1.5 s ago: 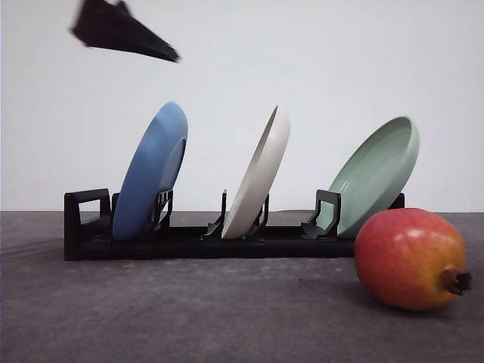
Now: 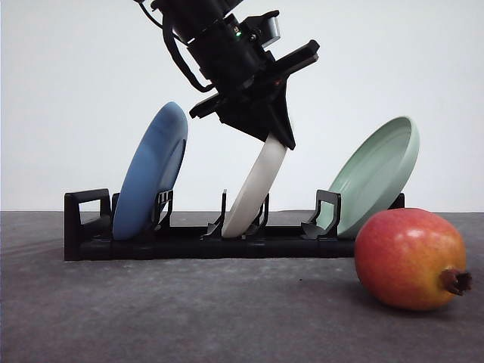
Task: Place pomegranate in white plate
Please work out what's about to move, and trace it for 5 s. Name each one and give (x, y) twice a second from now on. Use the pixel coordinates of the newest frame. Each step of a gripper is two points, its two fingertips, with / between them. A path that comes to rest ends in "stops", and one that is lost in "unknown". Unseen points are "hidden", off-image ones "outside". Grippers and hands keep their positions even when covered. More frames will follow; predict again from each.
white plate: (256, 173) (228, 165) (199, 157) (170, 149) (171, 255) (173, 306) stops
red pomegranate: (411, 259) (411, 259) (411, 259) (411, 259) (411, 259) (411, 259) (411, 259) (411, 259) (411, 259) (360, 251) (275, 238)
robot's left gripper: (307, 157)/(307, 157) (325, 105)/(325, 105) outside (278, 117)/(278, 117) (276, 294)/(276, 294) (262, 309)/outside (227, 183)/(310, 199) outside outside outside outside
robot's right gripper: outside outside outside outside outside outside outside (388, 105)/(442, 143) (363, 239)/(422, 262) (369, 281)/(408, 292) (224, 146)/(260, 164)

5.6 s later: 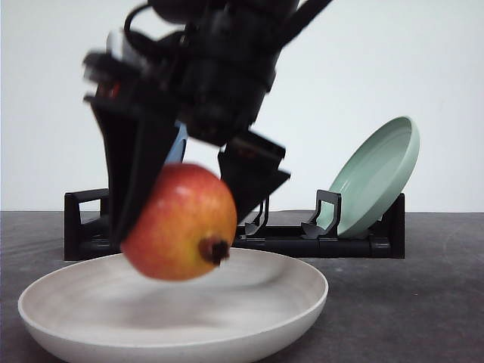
red pomegranate: (178, 222) (179, 238) (179, 255) (181, 265) stops
robot's right gripper: (121, 241)/(173, 248) (115, 297)/(179, 297) (111, 251)/(199, 261) outside outside outside stops

